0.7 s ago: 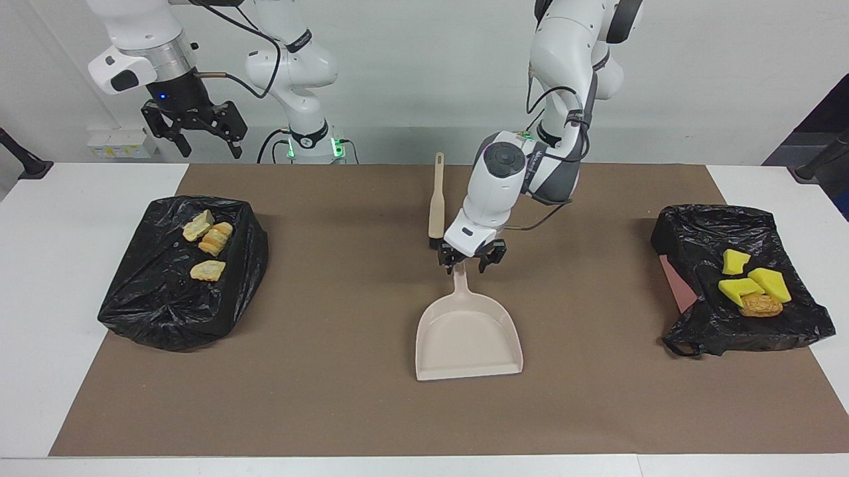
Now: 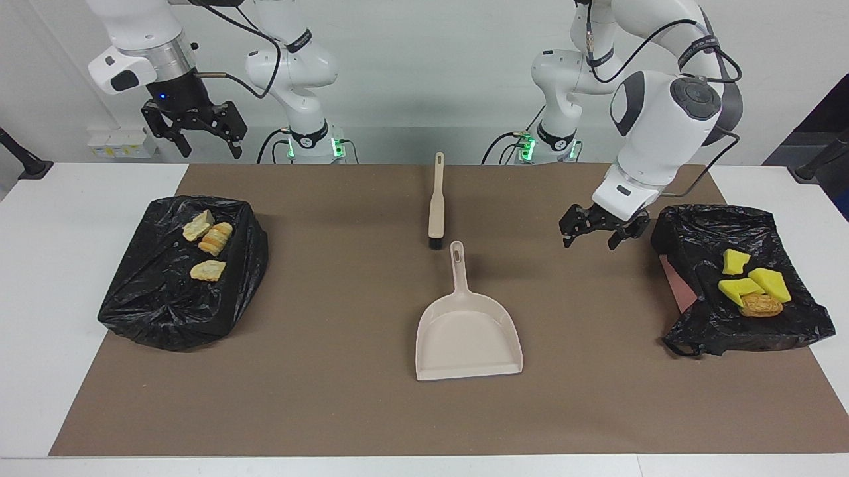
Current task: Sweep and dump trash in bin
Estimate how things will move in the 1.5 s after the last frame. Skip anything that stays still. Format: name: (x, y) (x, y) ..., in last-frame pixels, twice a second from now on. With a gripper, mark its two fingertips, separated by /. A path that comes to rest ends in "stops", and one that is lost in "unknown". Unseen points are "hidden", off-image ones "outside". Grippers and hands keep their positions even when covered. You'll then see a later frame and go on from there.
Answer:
robot's left gripper: (566, 246)/(607, 248) (594, 223)/(636, 227) (637, 195)/(682, 200) (640, 183)/(686, 189)

